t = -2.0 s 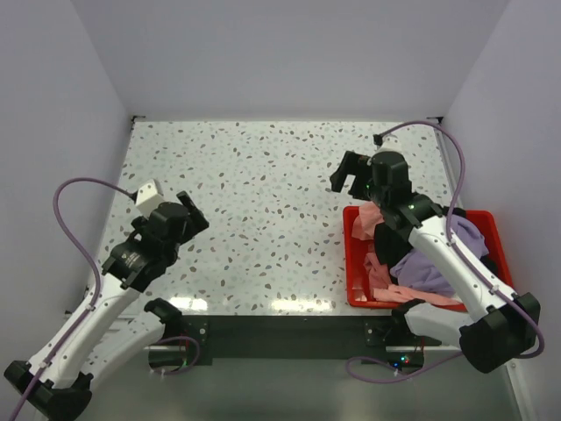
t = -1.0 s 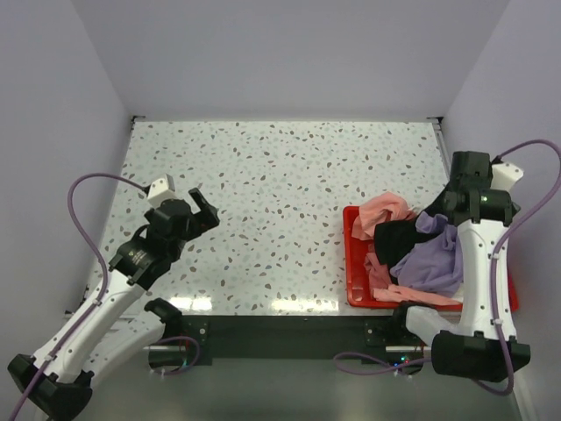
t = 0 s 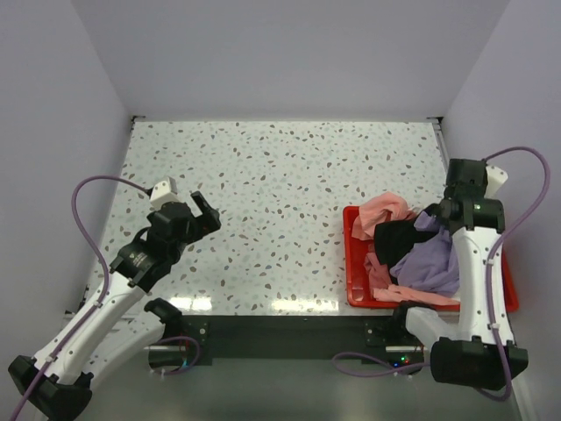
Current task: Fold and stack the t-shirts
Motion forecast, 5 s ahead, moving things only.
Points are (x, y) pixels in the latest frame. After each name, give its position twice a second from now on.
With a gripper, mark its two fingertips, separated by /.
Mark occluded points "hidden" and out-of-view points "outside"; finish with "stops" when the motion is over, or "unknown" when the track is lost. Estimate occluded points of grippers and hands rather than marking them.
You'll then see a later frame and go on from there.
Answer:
purple t-shirt: (439, 258) (448, 221) (436, 159) (332, 136) (254, 165) (242, 194) (252, 200) stops
robot's left gripper: (188, 225)/(217, 212) (186, 225)/(215, 212) (186, 225)/(214, 212) (187, 228)/(216, 215) (174, 233)/(203, 218) (176, 236)/(204, 219) (174, 227)/(199, 207) (167, 226)/(186, 206) (170, 210)/(186, 197) (187, 197)/(187, 197) (186, 206)/(186, 206)
robot's right gripper: (451, 218)/(451, 218) (502, 137)/(502, 138) (460, 32)/(461, 32) (319, 11)/(319, 11) (211, 73)/(211, 73) (276, 159)/(276, 159) (298, 185)/(318, 184) (297, 190)/(324, 184) (290, 236)/(315, 224) (287, 233)/(313, 225) (275, 220)/(293, 218)

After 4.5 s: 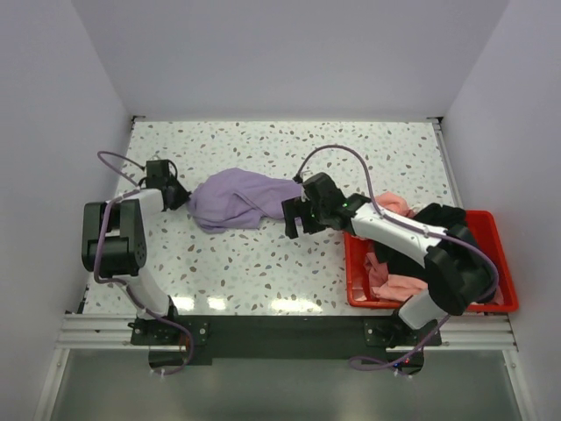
purple t-shirt: (252, 200) (249, 202) (246, 203) (241, 201) (235, 198) (227, 173) (211, 206) (229, 189) (216, 82) (233, 163) (241, 193)
robot's left gripper: (188, 198)/(188, 198) (186, 206)/(186, 206) (186, 207)/(186, 207) (185, 205)/(185, 205) (162, 170)/(162, 170) (70, 103)/(70, 103) (17, 100)/(17, 100) (116, 47)/(116, 47) (89, 20)/(89, 20) (155, 206)/(155, 206) (177, 255)/(177, 255)
robot's right gripper: (286, 233)/(312, 225) (274, 219)/(293, 218) (274, 211)/(291, 211) (281, 205)/(281, 205) (293, 167)/(294, 167) (328, 114)/(329, 114) (383, 104)/(383, 104) (317, 40)/(317, 40) (314, 16)/(315, 16) (310, 201)/(311, 202) (318, 252)/(319, 252)

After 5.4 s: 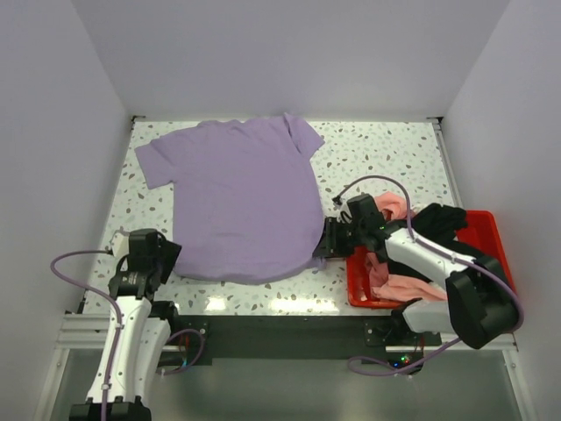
purple t-shirt: (241, 196) (243, 203) (243, 203) (243, 203) (242, 205) (232, 209) (226, 212) (226, 213) (232, 211) stops
robot's left gripper: (169, 266)/(178, 247) (146, 252)/(158, 222) (165, 217)/(183, 193) (183, 172)/(205, 156) (178, 183)/(200, 169) (170, 240)/(192, 222) (173, 246)/(196, 226) (169, 203)/(193, 184) (168, 208)/(191, 192) (168, 214)/(190, 198) (163, 229)/(186, 210)
robot's right gripper: (314, 254)/(322, 255) (300, 240)/(324, 239) (300, 232)/(328, 230) (285, 228)/(312, 227) (285, 219)/(312, 217) (260, 183)/(285, 179) (251, 177)/(275, 171) (270, 227)/(296, 220) (280, 221)/(306, 216) (301, 193)/(327, 191) (304, 188)/(329, 187)

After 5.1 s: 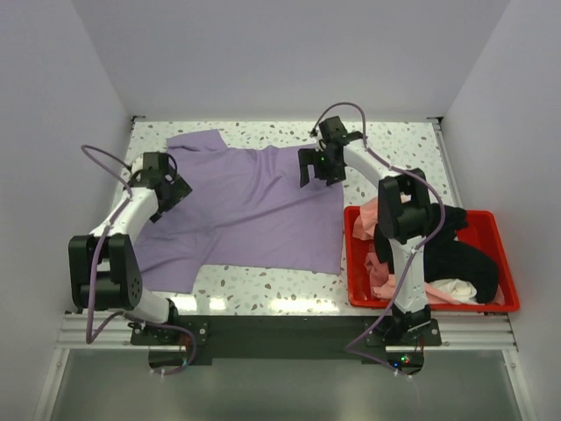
purple t-shirt: (235, 210) (235, 210) (233, 200) (231, 190) stops
robot's left gripper: (161, 213)/(184, 194) (168, 183)/(191, 168) (171, 173)/(194, 161) (170, 160)/(192, 148) (163, 168)/(187, 154) (165, 260)/(186, 238) (171, 274)/(188, 250) (169, 269)/(179, 253) (172, 257)/(172, 257) stops
robot's right gripper: (302, 185)/(327, 184) (298, 175)/(323, 173) (297, 168)/(321, 166) (297, 152)/(320, 151) (298, 148)/(322, 147) (309, 183)/(335, 183) (312, 196)/(339, 196) (313, 197)/(340, 197) (308, 215)/(336, 210) (311, 244)/(330, 231) (321, 247)/(330, 241)

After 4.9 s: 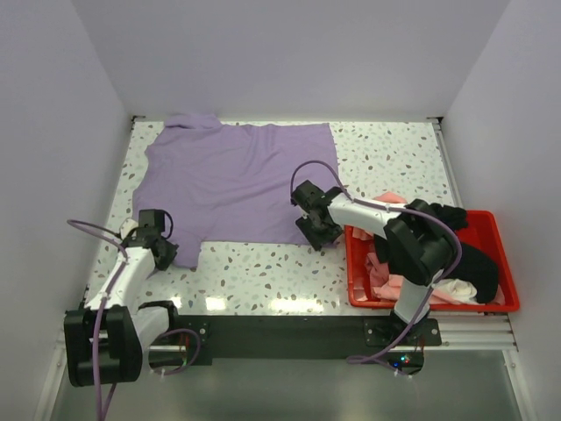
purple t-shirt: (231, 186) (231, 189) (231, 197) (232, 202) (234, 196) (237, 186) (237, 182) (237, 182) (237, 182) (237, 182) (237, 198)
robot's left gripper: (170, 259)/(170, 259) (169, 262)/(169, 262) (166, 266)/(166, 266) (160, 260)/(160, 260) (167, 230)/(167, 230) (177, 193)/(177, 193) (178, 178)/(178, 178) (167, 166)/(189, 151) (164, 200)/(188, 183) (170, 211)/(190, 193) (167, 240)/(186, 219)
robot's right gripper: (319, 248)/(331, 240) (327, 249)/(328, 248) (322, 266)/(322, 266) (322, 269)/(323, 269) (322, 236)/(322, 236) (326, 217)/(326, 217) (328, 207)/(329, 207) (325, 194)/(340, 187) (301, 214)/(327, 201) (276, 231)/(299, 218) (282, 250)/(304, 236)

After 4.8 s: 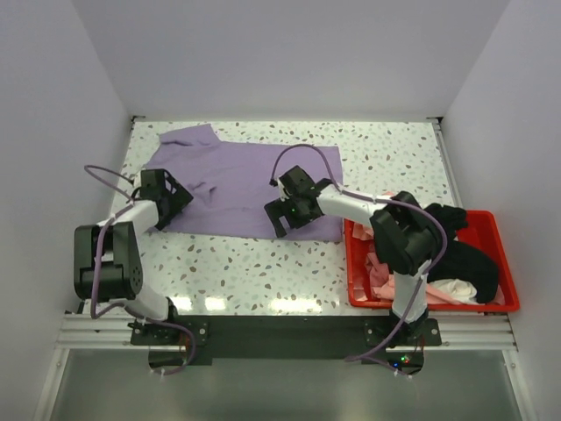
purple t-shirt: (237, 188) (238, 214) stops
robot's left gripper: (169, 220)/(189, 201) (165, 259)/(183, 236) (171, 251)/(189, 228) (160, 259)/(178, 235) (158, 250)/(177, 225) (174, 244)/(194, 222) (174, 244)/(193, 222) (180, 223)/(181, 221) (172, 211)/(174, 209) (153, 203)/(168, 185) (175, 212)/(194, 191)
robot's right gripper: (278, 237)/(301, 224) (286, 267)/(308, 252) (286, 267)/(308, 252) (290, 269)/(313, 254) (291, 266)/(314, 251) (292, 267)/(315, 252) (292, 267)/(316, 252) (294, 267)/(317, 252) (296, 268)/(320, 252) (296, 268)/(320, 253) (290, 253)/(316, 241)

